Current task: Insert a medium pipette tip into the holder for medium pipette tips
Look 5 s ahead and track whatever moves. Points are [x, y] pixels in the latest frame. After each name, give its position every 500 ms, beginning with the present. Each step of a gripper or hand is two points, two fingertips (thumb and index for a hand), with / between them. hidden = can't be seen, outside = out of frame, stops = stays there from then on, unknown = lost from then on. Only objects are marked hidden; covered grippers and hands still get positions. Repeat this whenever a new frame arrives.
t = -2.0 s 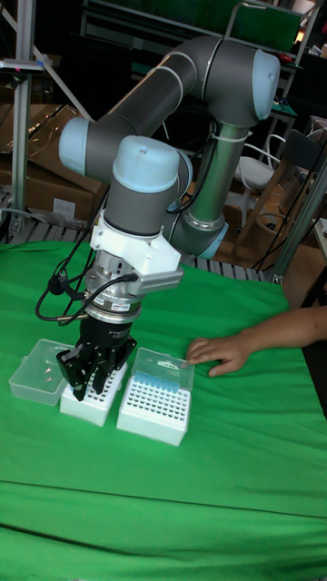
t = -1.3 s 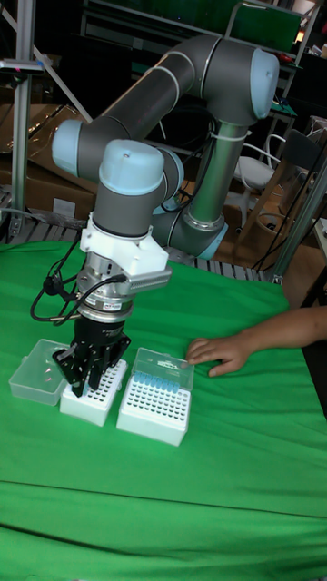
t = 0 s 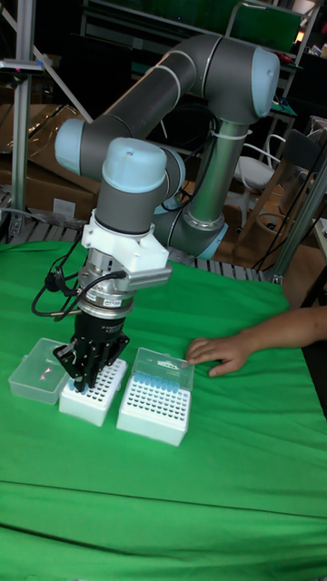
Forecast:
blue pipette tip: [85, 389] [85, 388] [85, 387] [94, 381] [110, 372] [134, 372] [164, 377] [194, 383] [192, 385] [190, 388] [188, 390]
black two-finger gripper: [80, 391]/[91, 386] [80, 390]/[90, 386] [81, 390]/[90, 386] [92, 382]/[100, 379] [110, 368]/[118, 366] [135, 366]/[143, 365] [165, 371]/[173, 371] [195, 376]/[203, 376] [193, 379]/[201, 379] [191, 382]/[199, 382] [188, 385]/[196, 385]
human hand: [210, 374]/[189, 362] [210, 374]/[189, 362] [210, 374]/[189, 362] [210, 374]/[189, 362] [210, 374]/[189, 362] [211, 374]/[189, 363] [212, 375]/[191, 364] [213, 375]/[192, 366] [213, 376]/[195, 367] [214, 376]/[198, 369] [215, 377]/[200, 370]

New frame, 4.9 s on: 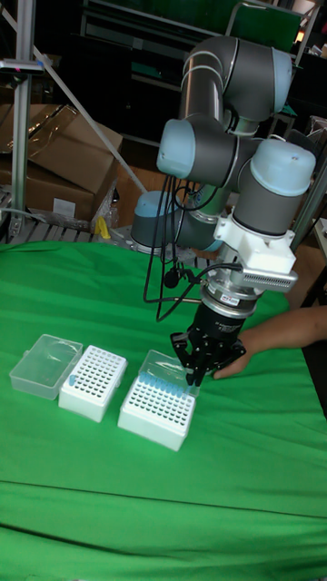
black two-finger gripper: [190, 384]/[198, 385] [179, 387]/[190, 386] [169, 389]/[183, 388] [125, 388]/[140, 384] [80, 386]/[98, 380] [74, 384]/[90, 378] [67, 381]/[83, 375] [63, 379]/[78, 374] [66, 383]/[80, 378] [68, 382]/[79, 379] [70, 381]/[78, 379]

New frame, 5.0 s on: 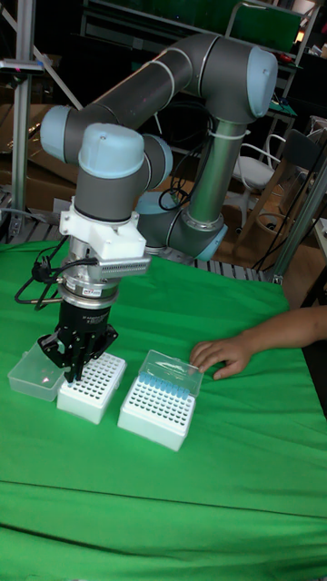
blue pipette tip: [185, 395] [185, 395] [185, 395] [185, 395] [185, 395] [185, 396] [185, 398] [185, 400] [185, 400] [185, 401] [183, 403]
blue pipette tip: [72, 381] [86, 366] [121, 368] [161, 374] [202, 380] [200, 385] [199, 391] [198, 395] [196, 397] [193, 401] [189, 405]
black two-finger gripper: [70, 381]/[78, 379] [86, 362]/[94, 360] [121, 363]/[129, 362] [161, 369]/[169, 369] [200, 376]/[209, 377] [199, 380]/[208, 381] [198, 385]/[207, 387] [197, 389]/[205, 391] [195, 392]/[204, 393] [191, 395]/[204, 396] [185, 393]/[199, 394]
human hand: [215, 377]/[200, 370] [215, 377]/[200, 370] [214, 377]/[200, 370] [214, 377]/[199, 370] [214, 376]/[199, 370] [216, 378]/[201, 373] [220, 380]/[203, 376] [222, 382]/[204, 377] [222, 382]/[204, 378] stops

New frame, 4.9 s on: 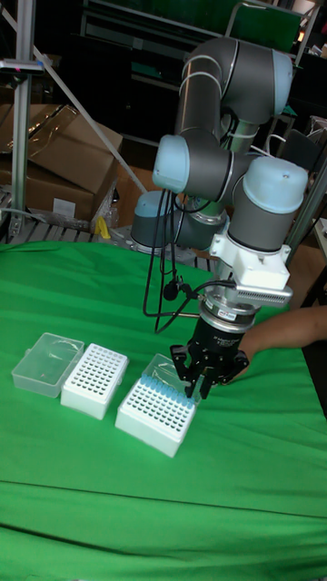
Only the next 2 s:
blue pipette tip: [184, 402] [178, 408] [172, 415] [169, 419] [169, 419]
blue pipette tip: [190, 404] [184, 411] [178, 417] [174, 421] [174, 421]
white lidded tip box with row of blue tips: [159, 405] [154, 412] [148, 418] [145, 422] [145, 422]
black two-finger gripper: [189, 397]/[203, 398] [169, 377]/[180, 378] [150, 357]/[157, 359] [132, 342]/[136, 343] [114, 332]/[119, 333]
human hand: [223, 382]/[204, 379] [221, 389]/[201, 384] [219, 397]/[198, 388] [218, 401]/[196, 391] outside

